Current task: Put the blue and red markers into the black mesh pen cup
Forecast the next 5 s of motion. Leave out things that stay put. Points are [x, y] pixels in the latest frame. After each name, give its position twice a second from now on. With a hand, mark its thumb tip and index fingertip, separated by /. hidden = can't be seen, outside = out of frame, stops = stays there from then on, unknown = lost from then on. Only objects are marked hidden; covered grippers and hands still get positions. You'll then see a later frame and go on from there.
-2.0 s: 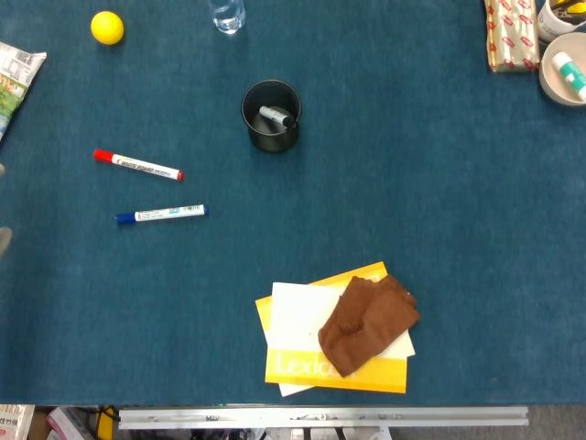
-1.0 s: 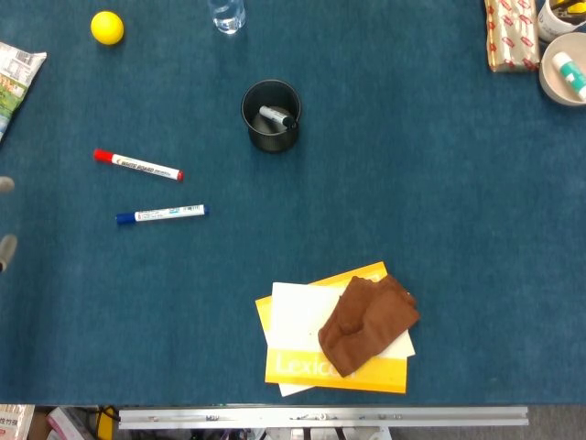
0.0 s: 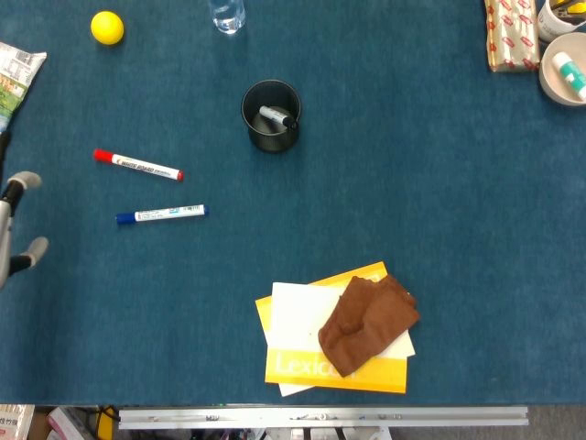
five-fingered robot hand: [44, 240]/[38, 183] [91, 246]/[92, 196] [117, 243]/[120, 200] [136, 235]/[139, 200] [157, 232]/[160, 200] [166, 226]/[168, 199] [168, 223]/[170, 196] [175, 223]/[175, 199] [177, 221]/[174, 201] [181, 215]/[169, 203] [182, 214]/[166, 205]

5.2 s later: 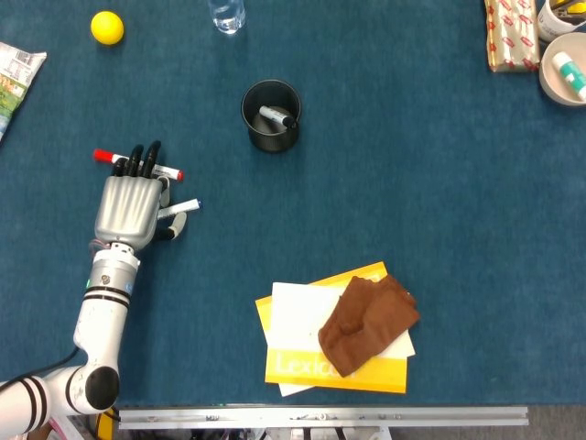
blue-capped marker: [157, 214] [154, 213] [161, 208] [179, 189] [205, 172] [234, 160] [262, 147] [282, 136] [294, 126] [303, 123] [312, 119]
five-fingered robot hand: [183, 214]/[164, 205] [172, 216]/[161, 204] [178, 212]/[169, 199] [195, 195]/[189, 181] [220, 179]/[216, 164] [250, 167]/[245, 151] [277, 154]/[272, 138] [295, 143]/[291, 127] [307, 134]/[303, 118] [316, 129]/[311, 113] [326, 126]/[322, 110]

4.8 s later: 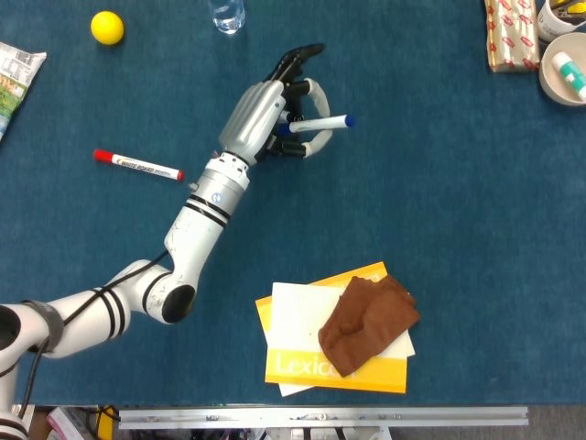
blue-capped marker: [316, 125] [304, 109] [283, 97] [275, 94] [273, 99] [282, 106] [278, 117] stops
five-fingered robot hand: [330, 132]/[326, 115] [318, 115]/[313, 98] [296, 101]/[290, 85] [286, 97]/[279, 82] [283, 103]/[277, 88] [292, 114]/[289, 90] [299, 129]/[276, 37] [271, 153]/[278, 87] [202, 161]/[219, 113] [172, 176]/[190, 139] [167, 183]/[184, 151]

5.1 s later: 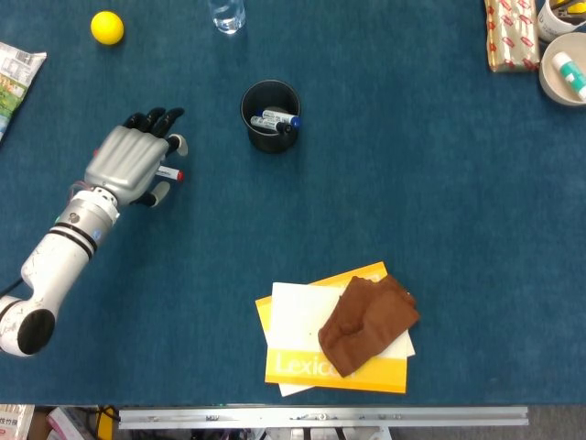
red-capped marker: [138, 165] [138, 165] [138, 165] [138, 165] [138, 165] [138, 165] [137, 169] [136, 173] [138, 173] [146, 167] [198, 146]
five-fingered robot hand: [167, 184]/[183, 153] [161, 186]/[176, 160] [149, 181]/[162, 155] [146, 179]/[157, 155] [143, 179]/[154, 156] [144, 181]/[152, 160] [141, 181]/[148, 165] [139, 182]/[144, 167] [142, 181]/[146, 168] [151, 175]/[155, 162] [201, 154]/[205, 140]

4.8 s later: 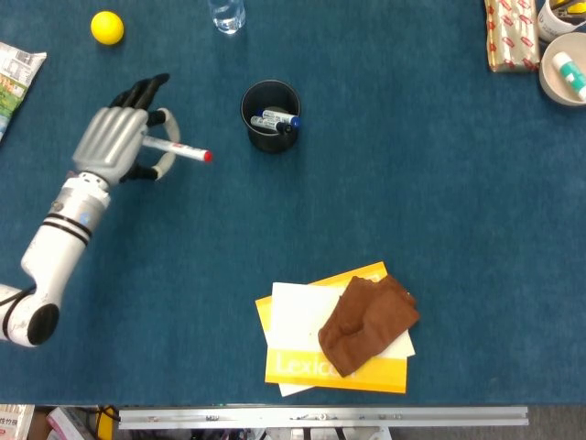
red-capped marker: [168, 147] [244, 145] [276, 136] [278, 103] [271, 76] [270, 78] [283, 90] [283, 98] [269, 97] stops
five-fingered robot hand: [172, 155]/[175, 140] [244, 153]/[249, 138] [273, 143]/[278, 128] [277, 112]/[280, 95] [272, 85]/[273, 67] [271, 85]/[271, 68] [282, 99]/[281, 82] [279, 101]/[282, 69] [283, 109]/[268, 45] [260, 118]/[259, 57] [148, 130]/[167, 73]

